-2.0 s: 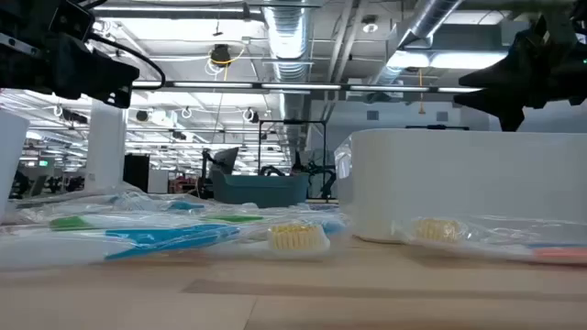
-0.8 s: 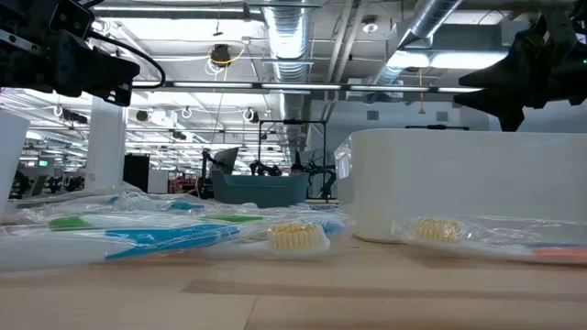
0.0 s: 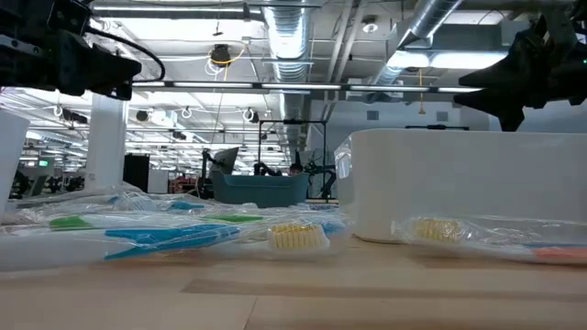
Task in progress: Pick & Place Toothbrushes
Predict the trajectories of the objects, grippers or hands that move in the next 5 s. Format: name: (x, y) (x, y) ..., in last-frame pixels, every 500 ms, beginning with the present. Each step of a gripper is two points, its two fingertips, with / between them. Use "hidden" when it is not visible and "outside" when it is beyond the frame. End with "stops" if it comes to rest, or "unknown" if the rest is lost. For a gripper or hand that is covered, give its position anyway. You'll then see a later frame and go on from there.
robot's left gripper: (141, 70)/(141, 70) (166, 68)/(166, 67) outside outside outside outside outside outside outside outside outside
robot's right gripper: (457, 86)/(453, 100) (456, 63)/(452, 81) (478, 10)/(473, 30) outside/(480, 17) outside outside outside outside outside outside outside/(475, 12)

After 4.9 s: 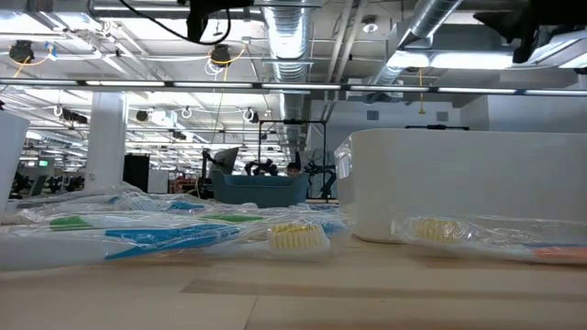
robot's left gripper: (254, 1)/(254, 1) outside outside outside stops
robot's right gripper: outside/(476, 10) (457, 1)/(455, 17) (419, 11)/(421, 25) (406, 40)/(407, 50) (401, 101)/(400, 105) (418, 149)/(414, 150) (426, 192)/(417, 188) (422, 208)/(410, 201) (416, 206)/(407, 200) (427, 205)/(428, 202) (417, 186)/(440, 188)

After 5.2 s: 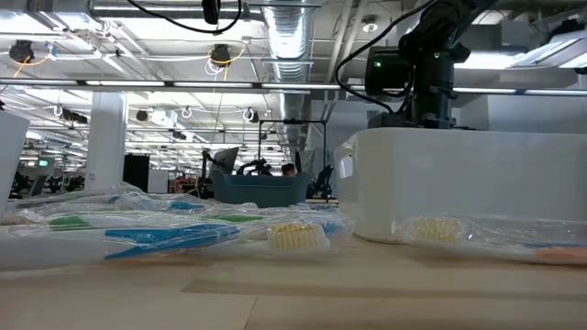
robot's right gripper: (407, 184)/(433, 188) (409, 184)/(436, 188) (405, 183)/(436, 189) (394, 182)/(425, 189) (401, 183)/(411, 187) (401, 183)/(418, 188) (406, 195)/(404, 197) (415, 224)/(413, 222) (413, 220)/(411, 219) (417, 220)/(416, 219) (398, 194)/(398, 194)

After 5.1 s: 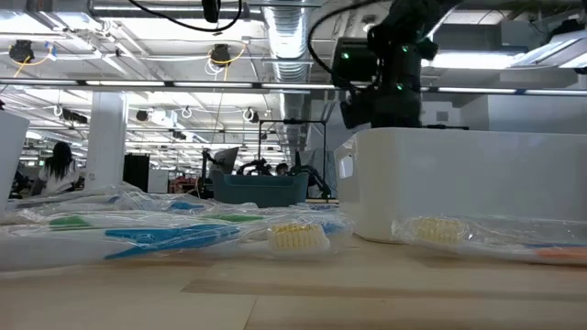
wrapped white toothbrush: hidden (341, 137) (325, 127) (310, 121) (293, 122) (281, 137) (283, 146) hidden hidden hidden hidden
robot's left gripper: outside outside outside outside outside (247, 48)/(247, 47) (247, 48)/(247, 48) (251, 33)/(251, 32) (251, 31)/(251, 30) (253, 21)/(253, 21) outside
robot's right gripper: (385, 182)/(385, 183) (337, 131)/(338, 131) (320, 108)/(321, 109) (301, 91)/(301, 91) (288, 94)/(288, 94) (275, 121)/(275, 121) (275, 127)/(276, 127) (276, 151)/(276, 151) (270, 148)/(274, 148) (269, 148)/(277, 149) (296, 145)/(302, 147)

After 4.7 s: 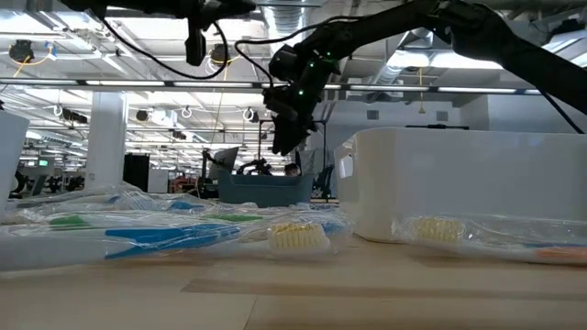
robot's left gripper: (256, 5)/(256, 4) outside outside outside outside outside (277, 31)/(277, 30) (180, 126)/(180, 126) (182, 128)/(182, 128) (147, 180)/(149, 180) (161, 180)/(179, 178)
robot's right gripper: (275, 146)/(283, 148) (321, 148)/(327, 151) (324, 99)/(335, 107) (340, 6)/(349, 21) outside outside outside outside outside outside outside

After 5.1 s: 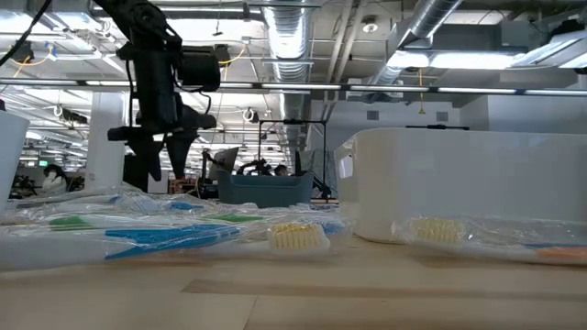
wrapped green and white toothbrush: (149, 204) (149, 204) (149, 204) (149, 204) (149, 204) (149, 204) (149, 204) (140, 203) (131, 203) (134, 176) (135, 145)
robot's left gripper: (160, 180)/(180, 178) (156, 190)/(173, 188) (145, 203)/(162, 202) (147, 203)/(159, 202) (151, 202)/(162, 202) (152, 202)/(163, 201) (143, 218)/(153, 219) (143, 208)/(143, 208) (125, 209)/(125, 210) (138, 180)/(138, 180) (140, 134)/(140, 134)

